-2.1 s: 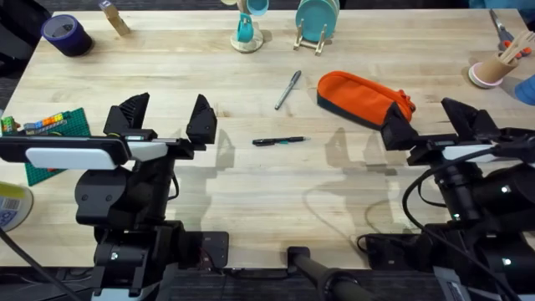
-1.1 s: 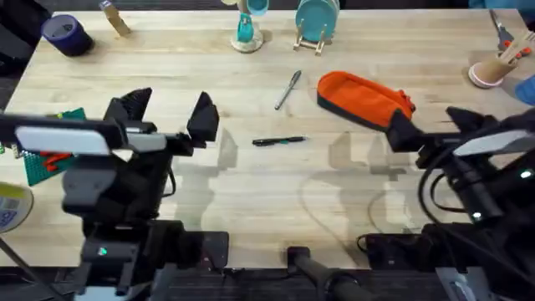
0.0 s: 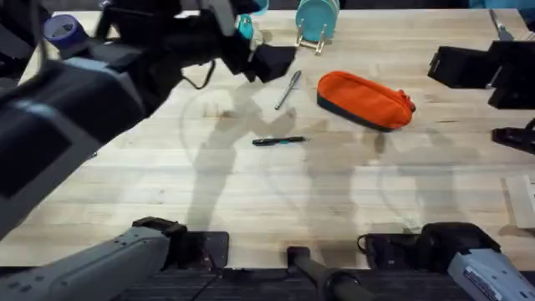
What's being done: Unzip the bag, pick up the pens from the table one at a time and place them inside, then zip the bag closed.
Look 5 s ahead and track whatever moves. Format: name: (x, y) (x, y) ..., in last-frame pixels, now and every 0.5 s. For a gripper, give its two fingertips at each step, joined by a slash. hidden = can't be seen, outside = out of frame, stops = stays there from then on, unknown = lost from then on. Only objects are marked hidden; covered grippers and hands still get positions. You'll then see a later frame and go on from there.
robot's left gripper: (262, 9)/(292, 44) (307, 23)/(324, 63) (330, 41)/(340, 78) (330, 40)/(340, 77) (330, 51)/(338, 86) (330, 69)/(337, 100) (340, 72)/(345, 105) (339, 75)/(343, 99) (339, 85)/(339, 85) stops
robot's right gripper: (441, 56)/(502, 58) (431, 57)/(487, 58) (430, 57)/(486, 58) (430, 58)/(486, 58) (430, 58)/(486, 58) (430, 58)/(486, 58) (430, 58)/(486, 58) (430, 58)/(486, 58) (430, 58)/(486, 58) (455, 78)/(522, 72) (495, 77)/outside

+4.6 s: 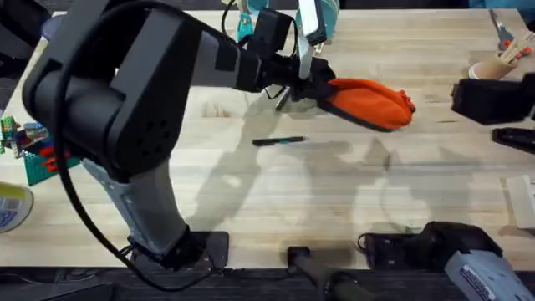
robot's right gripper: (461, 84)/(531, 77) (499, 80)/outside (505, 67)/outside (498, 73)/outside (498, 89)/outside (503, 95)/outside (492, 97)/(531, 74) (478, 101)/(504, 74) (471, 102)/(492, 79) (474, 90)/(492, 73) (480, 76)/(487, 85)

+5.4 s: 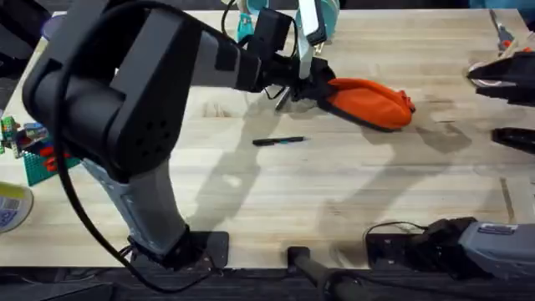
robot's right gripper: (475, 72)/(481, 87) (430, 76)/(453, 92) (409, 73)/(437, 88) (399, 74)/(426, 91) (388, 81)/(412, 96) (394, 85)/(407, 92) (400, 89)/(401, 90) (400, 90)/(400, 90) (404, 86)/(404, 86) (414, 70)/(414, 70) (415, 59)/(427, 67)

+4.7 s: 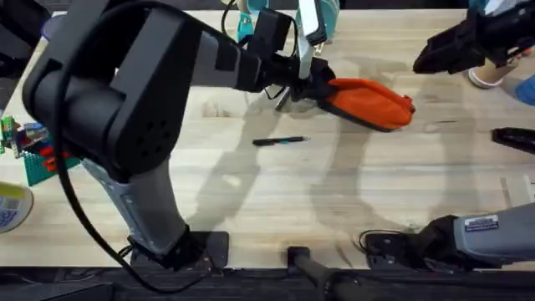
robot's right gripper: (417, 67)/(417, 67) (406, 55)/(434, 73) (427, 51)/(453, 79) (432, 51)/(456, 83) (429, 55)/(453, 86) (413, 57)/(438, 86) (396, 70)/(421, 97) (392, 77)/(418, 103) (391, 89)/(412, 111) (397, 98)/(409, 109) (409, 108)/(409, 108)

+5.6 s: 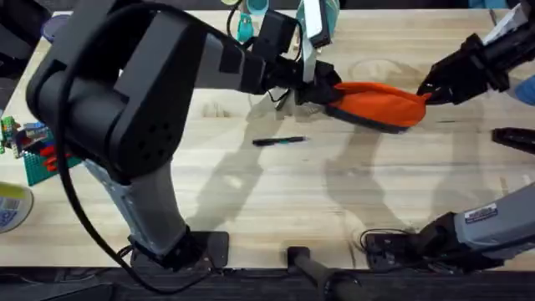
orange zippered pencil bag: (375, 105) (379, 101) (378, 101) (379, 101) (377, 101) (374, 100) (371, 100) (371, 99) (371, 98) stops
robot's right gripper: (422, 97)/(423, 98) (430, 85)/(430, 86) (435, 87)/(435, 87) (436, 87)/(436, 87) (433, 85)/(433, 85) (429, 85)/(430, 85) (416, 82)/(416, 82) (404, 77)/(404, 77) (393, 75)/(393, 75) (379, 73)/(379, 73) (357, 69)/(357, 69)

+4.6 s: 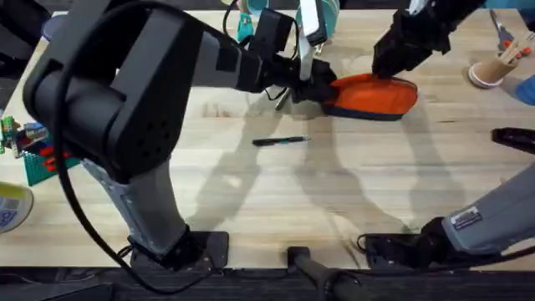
robot's left gripper: (340, 88)/(340, 88) (339, 87)/(339, 87) (339, 87)/(339, 87) (339, 87)/(339, 87) (339, 87)/(339, 87) (339, 86)/(340, 87) (337, 69)/(343, 102) (327, 52)/(336, 87) (299, 29)/(319, 71) (278, 24)/(308, 62) (278, 24)/(308, 62)
robot's right gripper: (377, 72)/(377, 72) (355, 70)/(356, 70) (349, 71)/(349, 71) (324, 66)/(357, 74) (339, 58)/(373, 72) (368, 30)/(408, 45) (373, 33)/(414, 47) (374, 38)/(416, 51) (382, 41)/(426, 51) (401, 33)/(452, 42) (403, 32)/(454, 39)

